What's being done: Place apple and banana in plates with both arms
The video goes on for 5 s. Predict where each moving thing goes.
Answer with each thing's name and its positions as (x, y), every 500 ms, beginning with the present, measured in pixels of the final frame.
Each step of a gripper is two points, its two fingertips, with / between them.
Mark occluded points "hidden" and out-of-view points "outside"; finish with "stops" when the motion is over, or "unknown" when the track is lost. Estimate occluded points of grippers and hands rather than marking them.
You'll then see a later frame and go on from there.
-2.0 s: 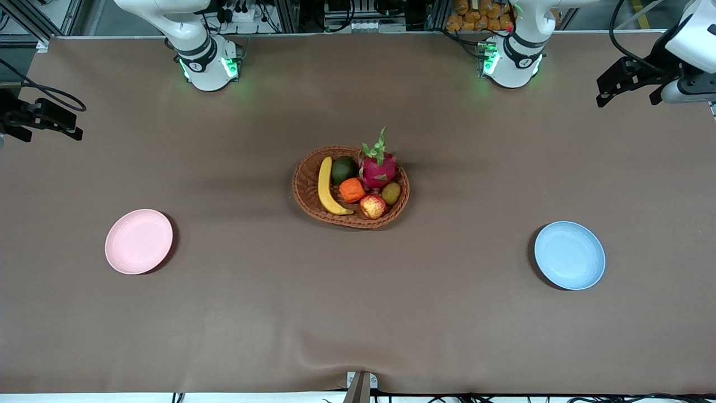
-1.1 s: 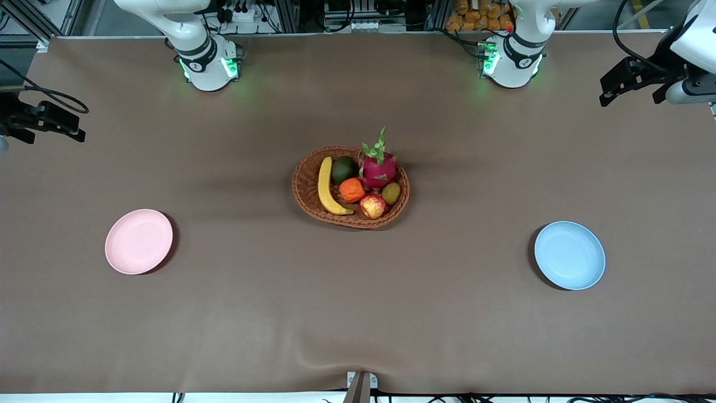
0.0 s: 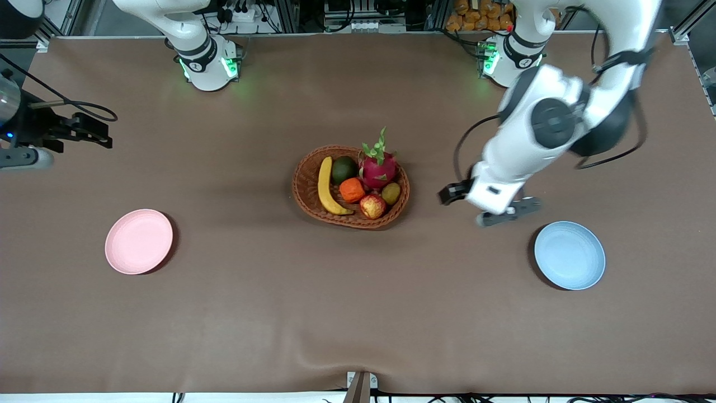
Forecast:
red apple: (373, 206) (373, 206) (373, 206) (373, 206) (373, 206) (373, 208) (376, 218) (409, 217) (468, 229) (533, 233) (552, 241)
robot's left gripper: (446, 201)/(480, 190) (387, 209)/(415, 194) (375, 212)/(400, 198) (362, 206)/(387, 193) (364, 207)/(385, 196) (365, 208)/(382, 199) (367, 216)/(385, 207) (399, 214)/(419, 202) (457, 230)/(479, 220) (525, 233)/(549, 227) (546, 242)/(567, 236)
robot's right gripper: (65, 148)/(110, 144) (110, 159)/(149, 152) (123, 162)/(161, 154) (122, 162)/(161, 154) (122, 162)/(161, 154) (124, 162)/(162, 154) (128, 164)/(166, 156) (131, 164)/(169, 155) (173, 167)/(210, 153) (216, 173)/(250, 157) (260, 181)/(292, 166)

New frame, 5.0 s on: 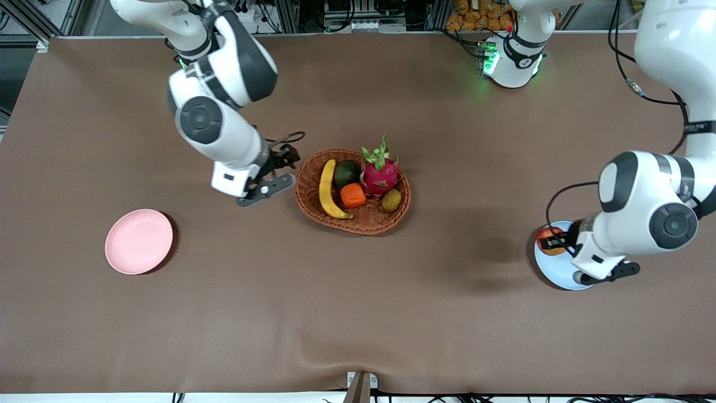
red apple: (552, 241) (577, 253) (578, 258) (578, 269) (583, 274) stops
robot's left gripper: (544, 241)/(566, 236) (574, 252)/(594, 250) (569, 256)/(596, 254) (595, 232)/(633, 228) (629, 183)/(678, 177) (631, 177)/(680, 170) (632, 166)/(681, 159) (621, 154)/(672, 148) (617, 132)/(667, 126) (618, 125)/(669, 119) (616, 123)/(667, 117)
robot's right gripper: (259, 181)/(291, 166) (286, 179)/(316, 164) (306, 177)/(335, 164) (316, 191)/(345, 179) (303, 198)/(332, 191) (307, 194)/(336, 189) (310, 193)/(337, 189) (312, 195)/(336, 191) (314, 196)/(337, 193) (319, 197)/(332, 195) (322, 194)/(334, 193)

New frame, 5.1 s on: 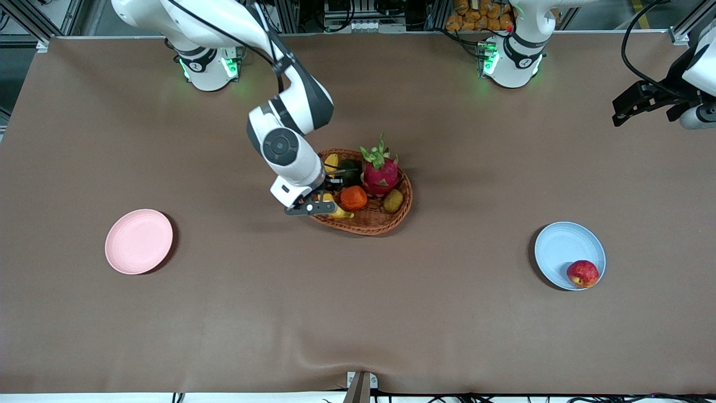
yellow banana: (330, 189) (297, 196) (234, 214) (155, 233) (131, 239) (139, 239) (145, 240) stops
robot's right gripper: (320, 194)/(333, 193) (290, 199)/(303, 199) (228, 217)/(242, 218) (137, 236)/(150, 239) (121, 237)/(133, 240) (129, 234)/(144, 239) (112, 237)/(141, 245) (78, 227)/(111, 233) (67, 192)/(107, 191) (30, 166)/(75, 166) (17, 158)/(65, 158)

